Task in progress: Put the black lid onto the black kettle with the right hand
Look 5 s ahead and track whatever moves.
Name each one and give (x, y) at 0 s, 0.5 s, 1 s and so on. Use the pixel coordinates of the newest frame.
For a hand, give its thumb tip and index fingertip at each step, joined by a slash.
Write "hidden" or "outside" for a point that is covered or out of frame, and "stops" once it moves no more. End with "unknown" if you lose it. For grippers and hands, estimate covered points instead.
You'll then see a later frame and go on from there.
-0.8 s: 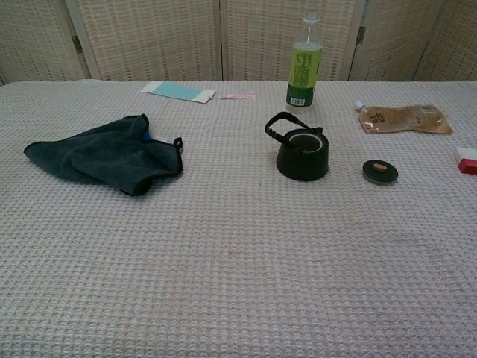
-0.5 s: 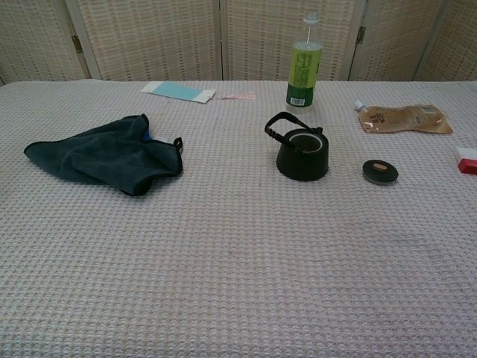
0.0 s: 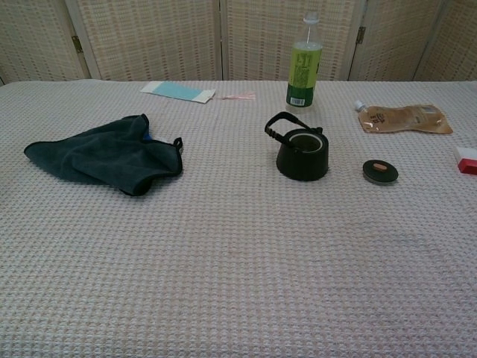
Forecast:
black round lid: (380, 172) (380, 172) (380, 172) (380, 172) (380, 172) (380, 172) (377, 169) (352, 140) (327, 123) (314, 129) (306, 139)
right robot hand: outside outside (416, 166)/(381, 124) (404, 178)/(371, 140) (393, 186)/(361, 150) (385, 187)/(358, 157) (378, 183)/(358, 162) (352, 154)/(332, 135) (327, 137)/(307, 119) (317, 137)/(291, 115) (319, 139)/(285, 110)

